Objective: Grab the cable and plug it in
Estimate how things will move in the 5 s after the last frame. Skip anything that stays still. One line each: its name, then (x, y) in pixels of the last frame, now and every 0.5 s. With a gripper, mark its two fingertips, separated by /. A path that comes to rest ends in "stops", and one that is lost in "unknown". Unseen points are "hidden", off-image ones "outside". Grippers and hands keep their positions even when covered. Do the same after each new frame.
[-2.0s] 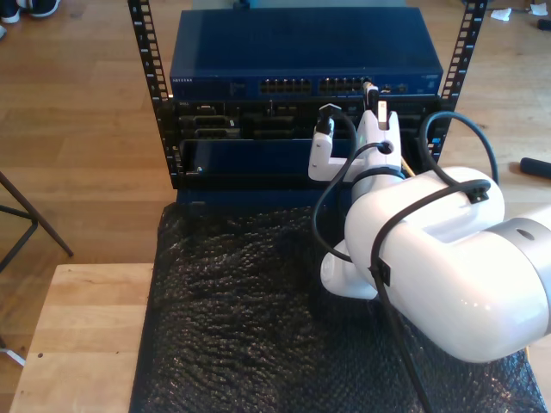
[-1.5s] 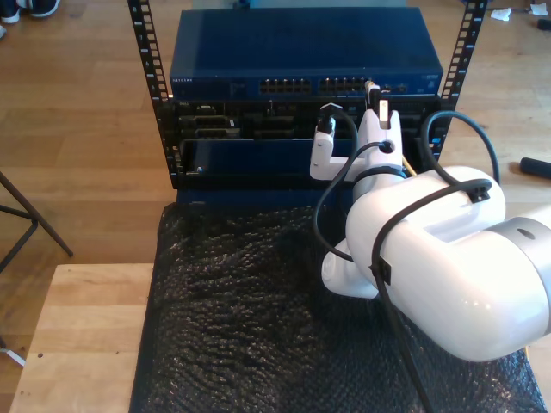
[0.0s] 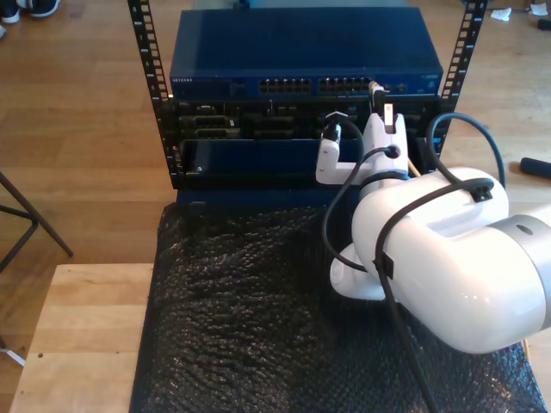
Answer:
robot gripper: (379, 89)/(375, 95) (376, 86)/(372, 92) (374, 86)/(371, 92) (374, 87)/(370, 93) (373, 89)/(370, 95) (373, 87)/(370, 93) (373, 86)/(369, 92) (371, 86)/(368, 92) (371, 83)/(368, 89) (369, 79)/(368, 91) (376, 84)/(374, 99)

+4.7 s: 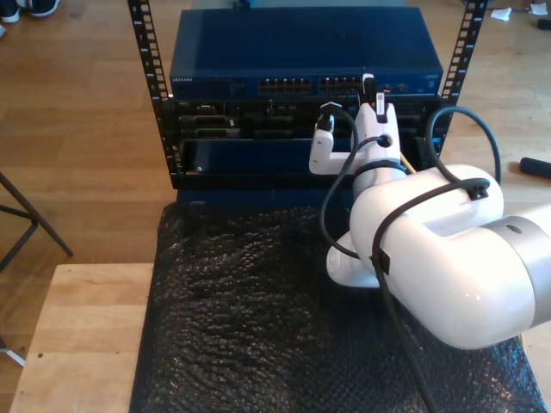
robot gripper: (368, 77)/(368, 92) (381, 89)/(378, 104) (425, 97)/(418, 114) (530, 107)/(517, 126) outside outside outside outside outside outside outside

